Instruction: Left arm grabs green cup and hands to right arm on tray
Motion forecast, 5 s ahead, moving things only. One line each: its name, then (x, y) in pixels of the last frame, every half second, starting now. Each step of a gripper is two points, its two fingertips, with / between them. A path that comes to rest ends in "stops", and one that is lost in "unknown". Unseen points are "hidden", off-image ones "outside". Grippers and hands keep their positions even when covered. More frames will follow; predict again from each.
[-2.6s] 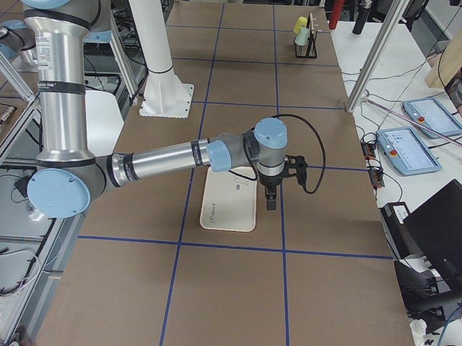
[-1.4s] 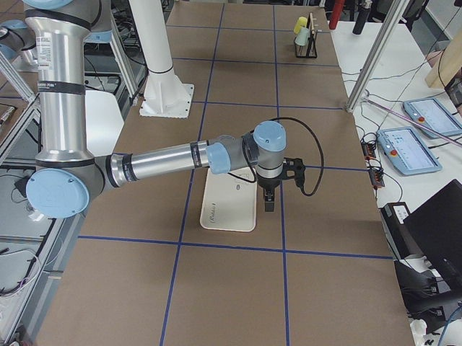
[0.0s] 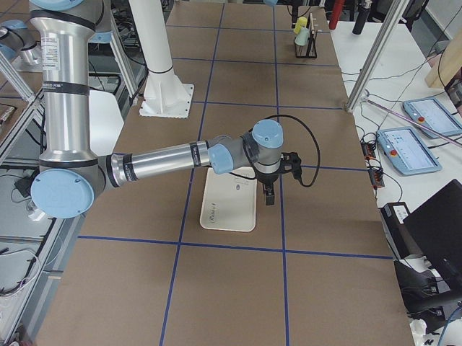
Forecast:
robot's left gripper: (293, 24)/(293, 31) (295, 28)/(295, 36) (299, 30)/(299, 38) (300, 32)/(300, 39) (301, 34)/(301, 37) (303, 31)/(303, 36) (303, 27)/(304, 36) stops

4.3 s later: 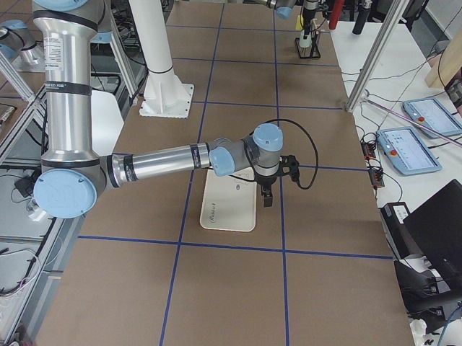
pale green cup: (305, 39) (305, 39) (304, 40) (304, 39) (302, 28) (298, 18) (286, 13) (279, 21) (272, 28) (270, 23) (269, 17)
robot's left gripper: (304, 31)/(304, 40) (304, 31)/(305, 39) (304, 31)/(305, 40) (304, 32)/(304, 40) (306, 24)/(306, 29) (297, 11)/(297, 16) (284, 8)/(287, 11) (272, 22)/(277, 23) (268, 25)/(274, 23) (268, 22)/(275, 17) (263, 15)/(271, 5)
robot's right gripper: (262, 183)/(266, 204) (262, 183)/(265, 204) (261, 183)/(265, 204) (261, 183)/(265, 204) (261, 183)/(265, 204) (262, 181)/(266, 202) (269, 164)/(273, 184) (279, 118)/(276, 138) (272, 84)/(266, 104) (262, 61)/(255, 81) (258, 43)/(250, 62)

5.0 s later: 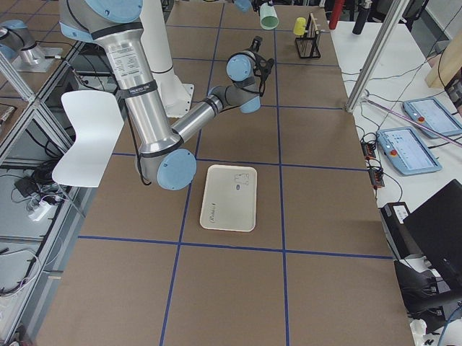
pale green cup: (269, 17) (263, 17) (257, 16) (252, 17) (249, 19) (246, 21) (245, 22) (244, 23) (243, 25) (243, 41) (246, 82)
robot's left gripper: (263, 15)/(271, 5) (254, 13)/(263, 3) (249, 13)/(259, 4) (244, 16)/(255, 7) (242, 18)/(253, 8) (241, 19)/(252, 10) (240, 22)/(251, 13) (239, 23)/(250, 14) (236, 22)/(252, 9) (243, 18)/(258, 3) (256, 16)/(270, 0)
robot's right gripper: (258, 43)/(250, 62) (254, 27)/(244, 45) (253, 30)/(244, 47) (249, 29)/(241, 44) (247, 29)/(240, 42) (246, 29)/(240, 40) (243, 29)/(240, 35) (241, 31)/(240, 33) (240, 32)/(240, 33) (240, 45)/(240, 45) (242, 91)/(242, 92)

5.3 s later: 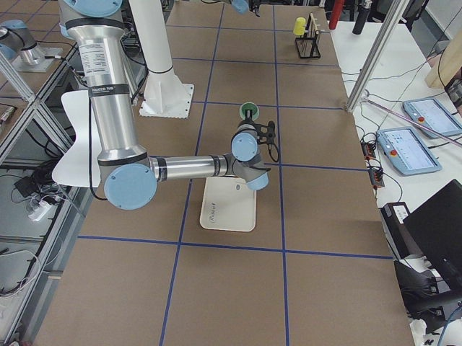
pale green cup: (249, 112) (252, 141) (253, 169) (248, 177) (242, 186) (236, 189) (230, 190) stops
robot's left gripper: (260, 15)/outside (262, 17)/(276, 2) (263, 18)/(277, 4) (264, 19)/(278, 5) (264, 20)/(279, 6) (265, 21)/(279, 8) (266, 24)/(280, 11) (268, 30)/(281, 21) (276, 23)/(283, 21) (277, 8)/(276, 16) outside/(264, 1)
robot's right gripper: (249, 118)/(249, 119) (253, 153)/(253, 153) (251, 188)/(251, 189) (259, 215)/(258, 216) (252, 198)/(252, 199) (234, 194)/(234, 195) (229, 193)/(229, 197) (236, 178)/(236, 198) (246, 178)/(247, 200) (260, 184)/(263, 207) (268, 180)/(272, 204)

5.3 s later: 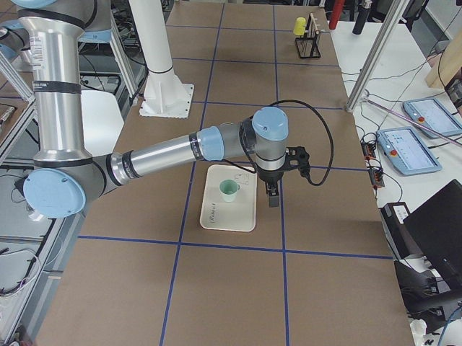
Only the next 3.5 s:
robot's right gripper: (268, 181)/(272, 204) (266, 181)/(270, 204) (265, 180)/(269, 203) (265, 177)/(270, 200) (265, 175)/(270, 198) (266, 173)/(271, 196) stops

